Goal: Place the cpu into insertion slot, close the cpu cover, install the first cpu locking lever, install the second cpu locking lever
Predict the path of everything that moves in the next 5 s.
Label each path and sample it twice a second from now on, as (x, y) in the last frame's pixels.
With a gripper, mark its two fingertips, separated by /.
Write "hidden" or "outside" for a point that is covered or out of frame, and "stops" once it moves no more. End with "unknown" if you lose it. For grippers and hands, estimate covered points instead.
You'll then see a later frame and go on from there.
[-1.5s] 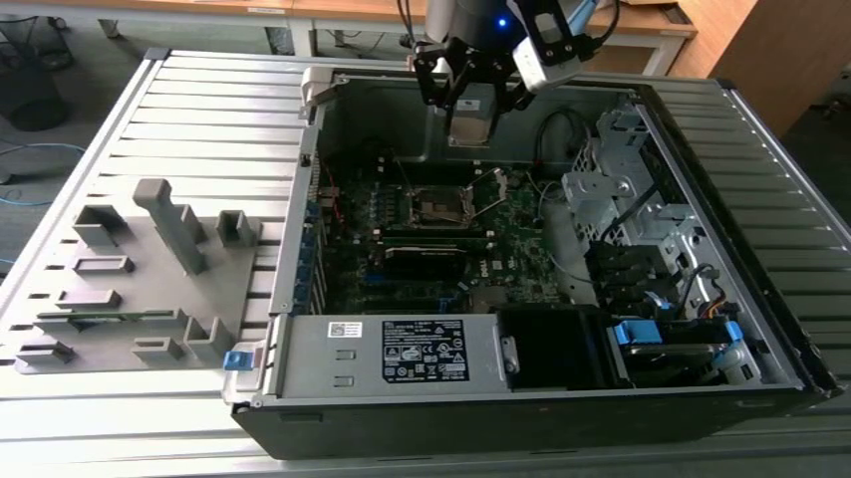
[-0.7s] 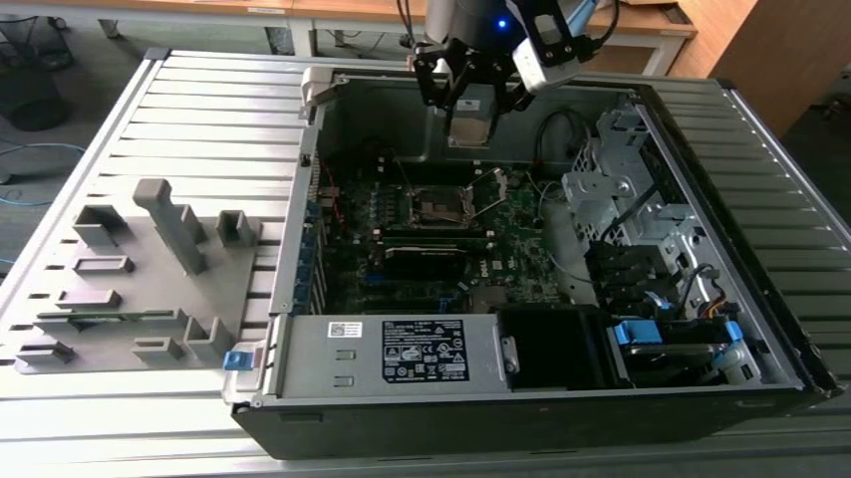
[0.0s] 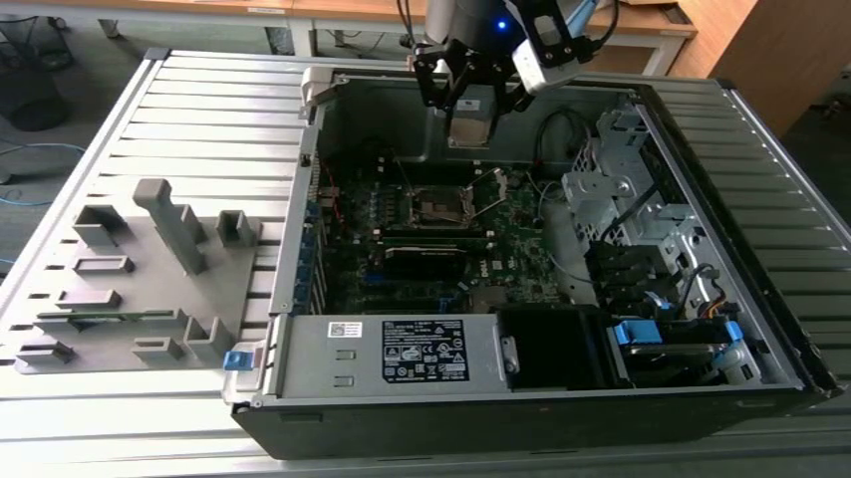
square silver CPU: (468, 133) (468, 133) (468, 133) (468, 134) (467, 136) (467, 137) (467, 138) (466, 142) (465, 146) (465, 150) (464, 154)
gripper: (486, 138)/(449, 137) (485, 138)/(449, 137) (485, 138)/(449, 137) (485, 139)/(449, 138) (485, 139)/(449, 138) (485, 141)/(448, 140) (485, 142)/(448, 141) (484, 146)/(448, 145) (483, 150)/(447, 149) stops

